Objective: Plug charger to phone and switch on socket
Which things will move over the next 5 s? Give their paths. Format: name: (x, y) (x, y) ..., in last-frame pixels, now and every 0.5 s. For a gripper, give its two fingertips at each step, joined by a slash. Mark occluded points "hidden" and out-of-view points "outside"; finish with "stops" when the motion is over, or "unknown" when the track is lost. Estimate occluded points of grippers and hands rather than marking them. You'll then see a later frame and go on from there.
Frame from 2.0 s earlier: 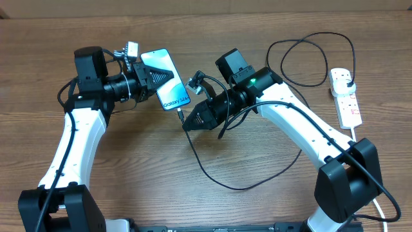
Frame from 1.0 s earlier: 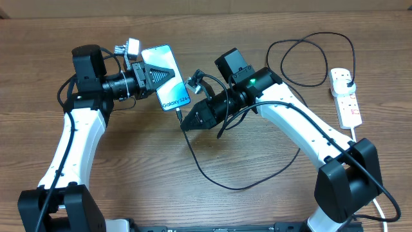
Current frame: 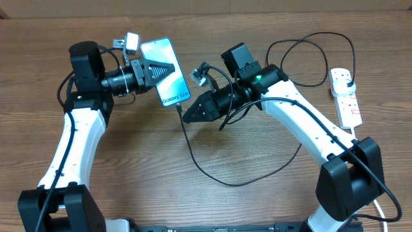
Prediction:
blue Galaxy smartphone: (165, 72) (163, 79) (145, 97) (130, 111) stops
robot's left gripper: (172, 67)/(172, 66) (170, 70)/(170, 70) (147, 97)/(147, 96) (127, 104)/(128, 103) (127, 107)/(127, 107) stops
robot's right gripper: (186, 120)/(186, 120) (185, 121)/(191, 119) (192, 115)/(214, 106) (199, 111)/(223, 101) (186, 84)/(204, 77) (178, 76)/(190, 73) (179, 107)/(189, 105) (183, 110)/(191, 108) (190, 113)/(190, 113) (195, 119)/(196, 118) (195, 120)/(195, 120)

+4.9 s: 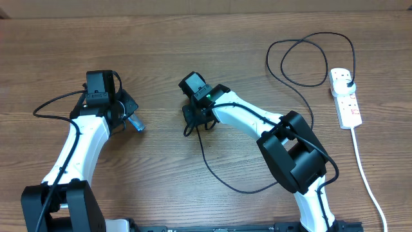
blue Galaxy smartphone: (127, 114) (130, 108) (139, 92) (147, 76) (156, 61) (163, 61) (165, 62) (165, 62) (165, 62) (165, 61) (163, 57)
robot's left gripper: (126, 107)/(126, 106) (132, 101)/(132, 101) (144, 53)/(144, 53) (157, 52)/(157, 52) (164, 55)/(164, 54) (172, 55)/(172, 55) (172, 56)/(172, 56) (173, 56)/(173, 56) (173, 57)/(173, 57) (173, 56)/(173, 56) (171, 53)/(171, 53)
robot's right gripper: (195, 119)/(195, 119) (195, 134)/(195, 134) (188, 105)/(188, 105) (189, 102)/(189, 102) (188, 103)/(188, 103) (186, 105)/(186, 105) (186, 105)/(186, 105) (187, 104)/(187, 104) (188, 103)/(188, 103) (188, 103)/(188, 103) (187, 99)/(187, 99)

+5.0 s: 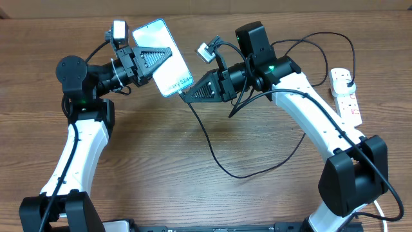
blue Galaxy smartphone: (163, 57) (159, 53) (161, 55) (171, 64) (178, 71) (180, 75) (190, 86) (201, 99) (210, 110) stops
black charger cable: (282, 97) (282, 95) (281, 96) (282, 99) (282, 101) (283, 102) (284, 105) (286, 108) (288, 110) stops
robot's left gripper: (171, 53)/(171, 53) (167, 48)/(167, 48) (166, 46)/(166, 45) (184, 63)/(184, 63) (185, 67)/(185, 66) (167, 60)/(167, 61) (146, 55)/(147, 57) stops
robot's right gripper: (187, 99)/(187, 99) (185, 93)/(185, 93) (183, 88)/(183, 88) (182, 83)/(184, 81) (185, 87)/(185, 87) (188, 89)/(188, 89) (209, 102)/(209, 102) (212, 117)/(212, 117) (211, 119)/(214, 120) (214, 119)/(222, 119) (224, 103)/(237, 103)

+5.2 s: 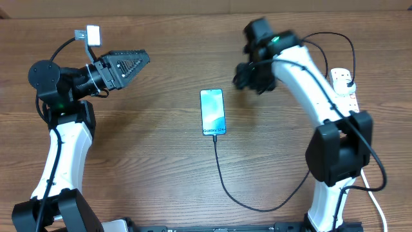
robot's right gripper: (243, 86)/(261, 87) (321, 78)/(353, 91) (363, 90)/(390, 109) (358, 96)/(381, 117) (357, 95)/(378, 116) (354, 96)/(374, 118) (350, 98)/(370, 120) (345, 105)/(368, 126) (348, 100)/(371, 121) (358, 89)/(380, 109) (358, 88)/(380, 109)

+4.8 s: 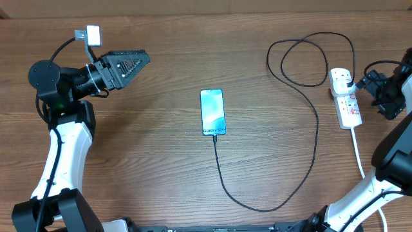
robot's left gripper: (146, 55)/(148, 58) (147, 57)/(155, 62) (151, 91)/(175, 81) (140, 130)/(161, 119) (127, 148)/(146, 132) (106, 141)/(132, 130) (101, 139)/(135, 133) stops
robot's right gripper: (358, 88)/(380, 109) (358, 88)/(380, 109) (358, 88)/(380, 109) (358, 88)/(380, 109) (358, 88)/(380, 109) (358, 88)/(380, 109) (358, 88)/(380, 109) (358, 88)/(380, 109) (358, 88)/(380, 109) (376, 61)/(402, 83) (369, 37)/(406, 57)

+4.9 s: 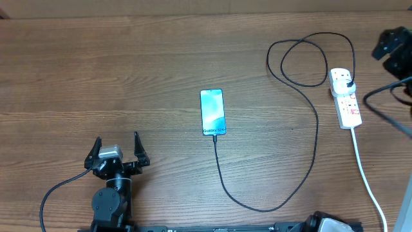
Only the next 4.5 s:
robot's right gripper: (379, 36)/outside (329, 77)/(362, 92) (300, 127)/(327, 139) (300, 135)/(326, 146) (296, 146)/(322, 156) (293, 133)/(321, 137) (295, 129)/(325, 130) (295, 129)/(325, 129) (291, 130)/(321, 129) (291, 130)/(321, 129)

